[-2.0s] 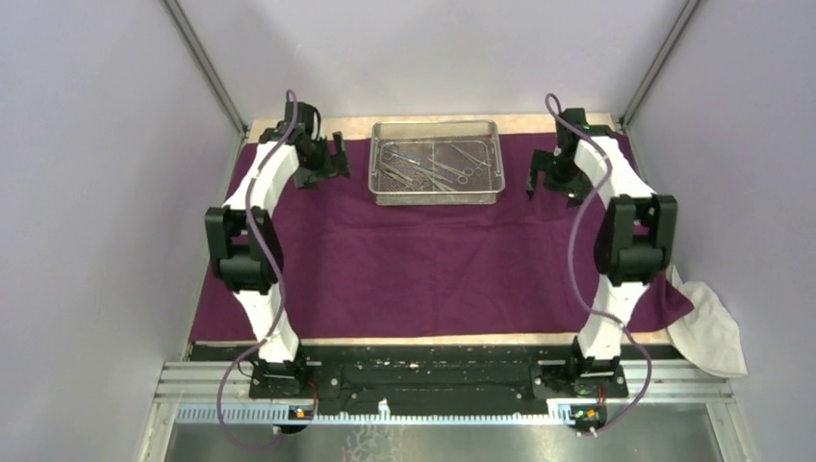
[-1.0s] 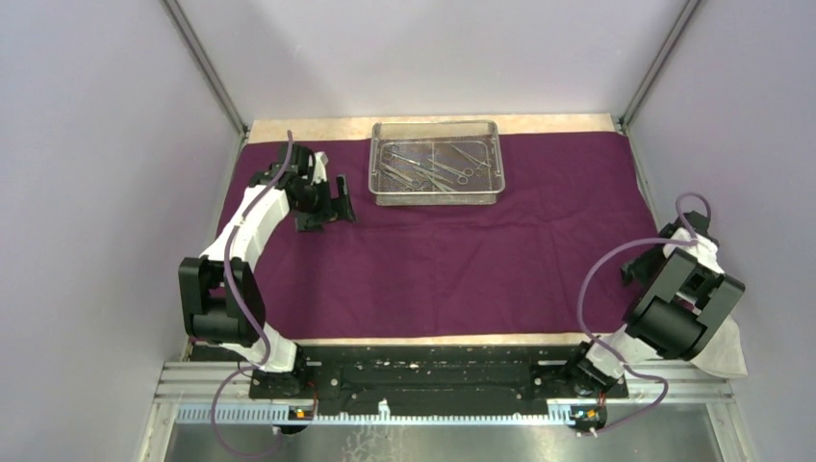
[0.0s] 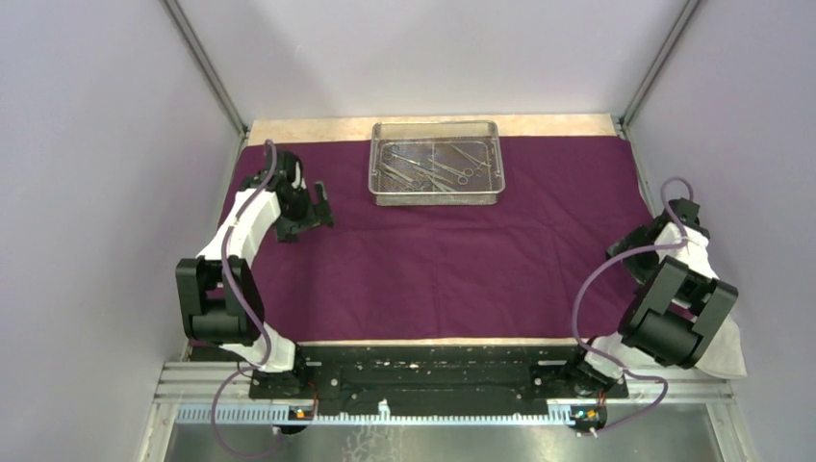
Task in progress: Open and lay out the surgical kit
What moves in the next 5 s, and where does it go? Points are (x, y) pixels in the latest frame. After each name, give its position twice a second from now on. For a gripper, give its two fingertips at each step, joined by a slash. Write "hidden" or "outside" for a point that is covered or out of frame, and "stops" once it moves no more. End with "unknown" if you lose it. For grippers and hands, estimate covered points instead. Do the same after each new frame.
robot's left gripper: (299, 239)/(331, 228) (275, 278)/(303, 258) (291, 265)/(318, 247) (277, 290)/(305, 269) (286, 280)/(312, 259) (282, 279)/(310, 259) (300, 260)/(331, 247) (313, 259)/(345, 251) stops
robot's right gripper: (611, 267)/(633, 292) (620, 293)/(638, 320) (575, 254)/(602, 273) (587, 265)/(613, 287) (602, 264)/(630, 286) (605, 266)/(632, 290) (660, 278)/(679, 300) (674, 298)/(689, 326) (679, 308)/(692, 329) (683, 311)/(695, 331) (686, 316)/(694, 328)

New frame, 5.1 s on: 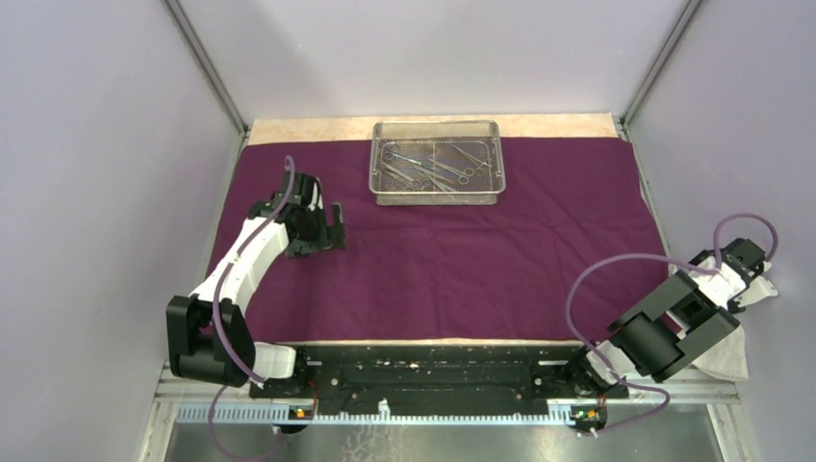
robot's right gripper: (686, 319)/(691, 327) (684, 321)/(684, 321) (654, 318)/(654, 318) (651, 327)/(651, 327) (658, 327)/(658, 327) (667, 331)/(667, 331) (678, 340)/(678, 340) (680, 342)/(680, 342) (686, 315)/(694, 331) (696, 306)/(698, 308) (678, 298)/(690, 304)

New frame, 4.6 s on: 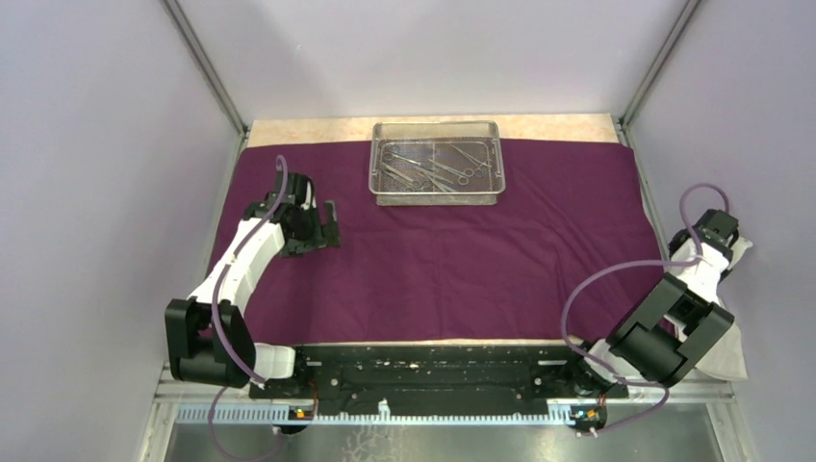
robot's right gripper: (692, 305)/(696, 307) (678, 304)/(684, 306) (672, 308)/(675, 309) (672, 301)/(673, 302) (665, 307)/(665, 307) (670, 307)/(670, 307) (664, 311)/(664, 311) (676, 312)/(676, 312) (690, 313)/(690, 313) (663, 288)/(675, 291) (655, 296)/(680, 300)

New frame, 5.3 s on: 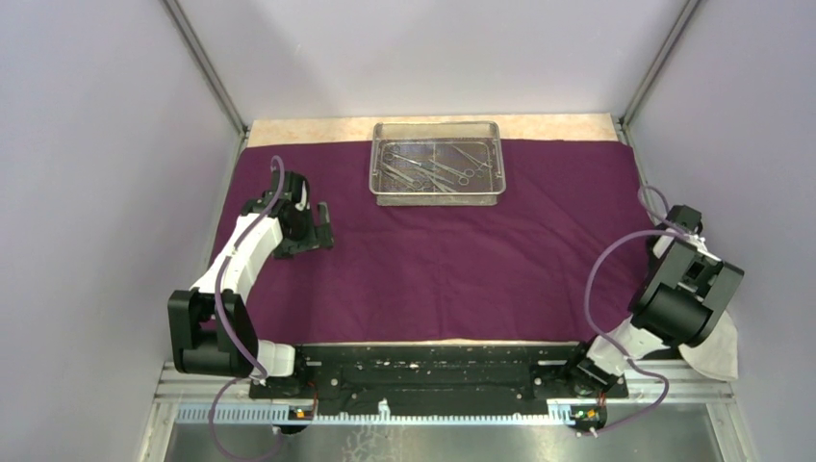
robot's left gripper: (295, 256)/(328, 248) (295, 255)/(329, 248) (294, 255)/(327, 248) (296, 253)/(330, 246) (295, 254)/(329, 247) (296, 238)/(327, 228) (283, 260)/(313, 246) (274, 277)/(303, 262) (285, 259)/(314, 243) (288, 279)/(317, 263) (279, 289)/(309, 273)
robot's right gripper: (666, 296)/(691, 300) (660, 309)/(687, 313) (673, 319)/(700, 323) (673, 319)/(701, 322) (672, 312)/(699, 314) (606, 192)/(635, 201) (597, 194)/(622, 203) (605, 182)/(630, 191) (598, 205)/(624, 216) (601, 254)/(628, 270) (617, 260)/(642, 278)

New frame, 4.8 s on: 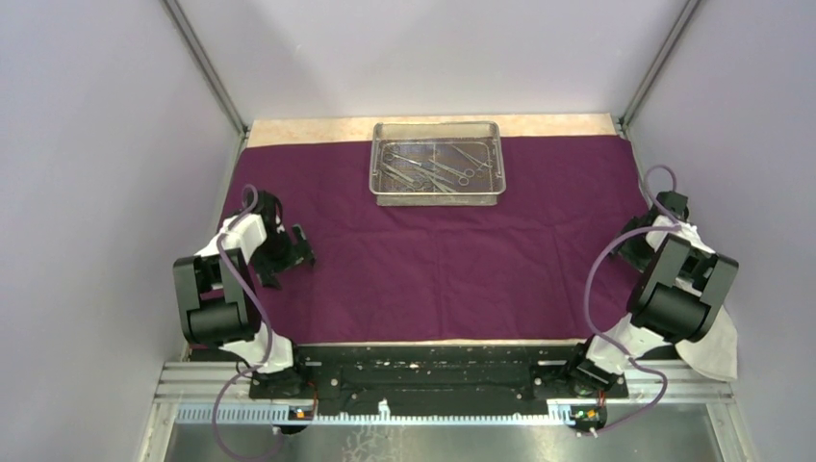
robot's left gripper: (282, 286)/(311, 270) (276, 272)/(306, 254) (275, 275)/(304, 260) (264, 283)/(294, 266) (293, 261)/(323, 246) (342, 211)/(364, 199) (370, 193)/(386, 186) (371, 182)/(388, 176) (373, 175)/(383, 172) (376, 172)/(378, 171) (361, 173)/(364, 173)
robot's right gripper: (615, 261)/(641, 279) (588, 245)/(617, 258) (552, 250)/(581, 257) (570, 257)/(598, 268) (553, 251)/(585, 259) (519, 185)/(543, 197) (490, 176)/(504, 183) (490, 171)/(504, 177) (494, 166)/(498, 167) (493, 165)/(497, 166) (483, 166)/(485, 167)

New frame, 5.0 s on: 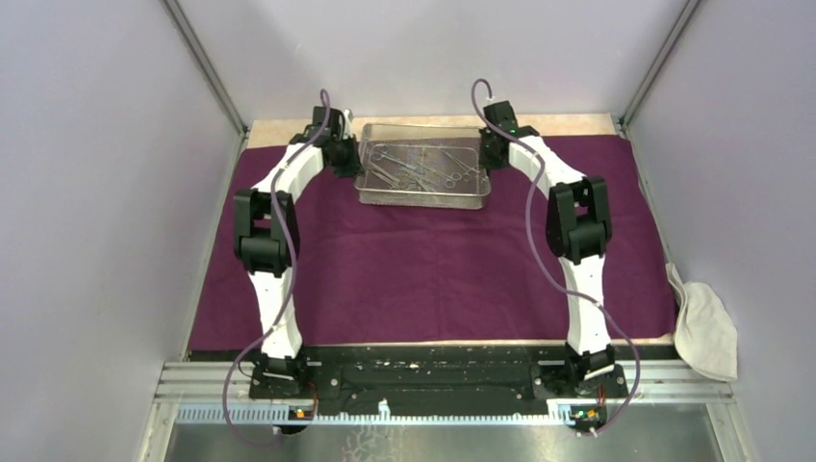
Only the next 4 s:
metal mesh tray with surgical instruments: (422, 166) (378, 171) (347, 179) (320, 186) (311, 186) (301, 189) (292, 192) stops
robot's left gripper: (360, 174)/(362, 173) (313, 186)/(316, 185) (272, 199)/(276, 198) (253, 204)/(258, 202) (245, 199)/(251, 197) (230, 202)/(246, 194) (214, 201)/(241, 182) (261, 210)/(287, 192) (343, 213)/(371, 206)
robot's right gripper: (481, 166)/(484, 167) (439, 160)/(441, 160) (396, 173)/(398, 173) (377, 175)/(380, 175) (370, 175)/(372, 175) (358, 176)/(366, 176) (332, 190)/(361, 182) (401, 210)/(432, 199) (470, 209)/(502, 207)

